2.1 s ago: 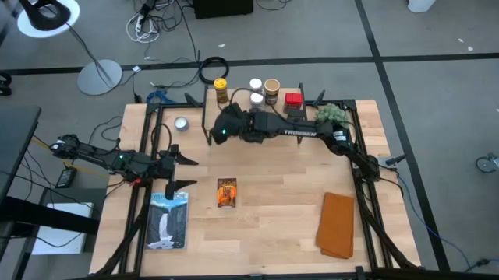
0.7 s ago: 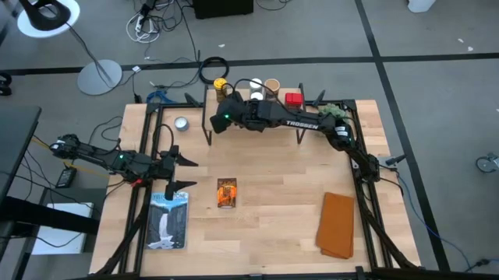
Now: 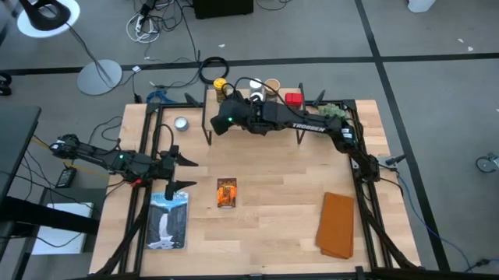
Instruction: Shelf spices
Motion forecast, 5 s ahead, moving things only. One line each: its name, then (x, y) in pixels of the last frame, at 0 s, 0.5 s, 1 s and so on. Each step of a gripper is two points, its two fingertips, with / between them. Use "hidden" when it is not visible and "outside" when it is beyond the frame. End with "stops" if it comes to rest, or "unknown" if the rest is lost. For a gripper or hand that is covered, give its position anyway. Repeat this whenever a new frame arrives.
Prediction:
robot's left gripper: (198, 166)/(197, 183) (198, 166)/(197, 183) (198, 166)/(197, 183) (198, 166)/(197, 183) (197, 165)/(196, 182) (197, 154)/(199, 172) (201, 159)/(200, 177) stops
robot's right gripper: (222, 112)/(233, 105) (239, 121)/(249, 114) (250, 142)/(253, 140) (226, 150)/(226, 150) (218, 130)/(218, 130) (227, 133)/(227, 133) (226, 127)/(226, 127) (231, 125)/(231, 125) (237, 115)/(237, 115) (229, 115)/(229, 115) (231, 112)/(231, 112)

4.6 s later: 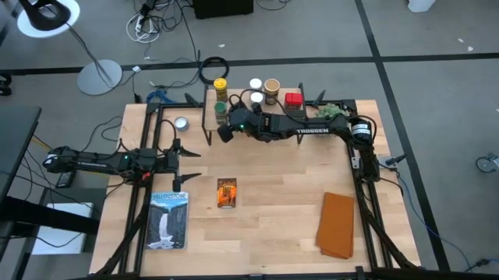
orange spice pouch: (227, 193) (227, 193) (227, 193) (227, 193) (227, 193) (227, 193) (226, 192) (224, 190) (224, 183) (223, 170) (232, 145)
robot's right gripper: (228, 115)/(228, 115) (231, 113)/(231, 113) (233, 149)/(233, 149) (231, 174)/(233, 172) (232, 182)/(236, 171) (235, 183)/(239, 170) (229, 186)/(232, 175) (227, 184)/(228, 182) (222, 175)/(222, 175) (223, 164)/(223, 164) (234, 142)/(234, 142)

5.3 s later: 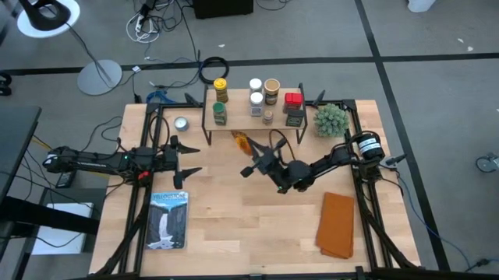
orange spice pouch: (242, 142) (238, 124) (238, 110) stops
robot's right gripper: (246, 139)/(246, 139) (244, 119)/(244, 119) (243, 106)/(243, 106) (242, 105)/(242, 104) (240, 106)/(244, 103) (241, 108)/(246, 104) (245, 127)/(245, 126) (244, 135)/(244, 135) (240, 134)/(240, 134) (225, 163)/(225, 163) (229, 140)/(229, 140)

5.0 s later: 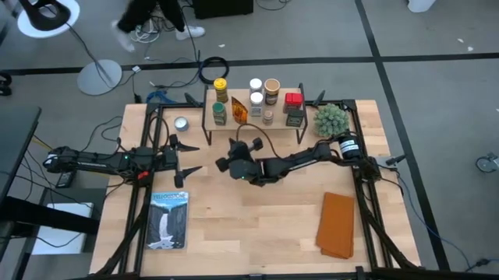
robot's left gripper: (199, 149)/(202, 166) (199, 150)/(202, 167) (199, 150)/(202, 167) (199, 149)/(202, 166) (199, 149)/(202, 166) (199, 148)/(202, 165) (201, 160)/(200, 177) (197, 162)/(194, 179) stops
robot's right gripper: (229, 140)/(229, 140) (239, 126)/(239, 126) (243, 115)/(243, 115) (243, 114)/(243, 114) (226, 149)/(226, 149) (219, 183)/(219, 183) (235, 191)/(235, 190) (254, 180)/(254, 180) (278, 176)/(278, 176) (293, 169)/(293, 169) (300, 169)/(300, 169)

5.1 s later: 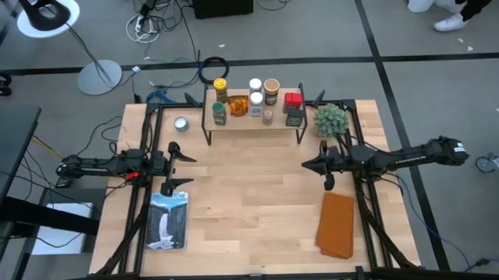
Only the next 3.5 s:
robot's right gripper: (301, 166)/(301, 165) (310, 160)/(310, 160) (308, 168)/(308, 168) (305, 176)/(305, 176) stops

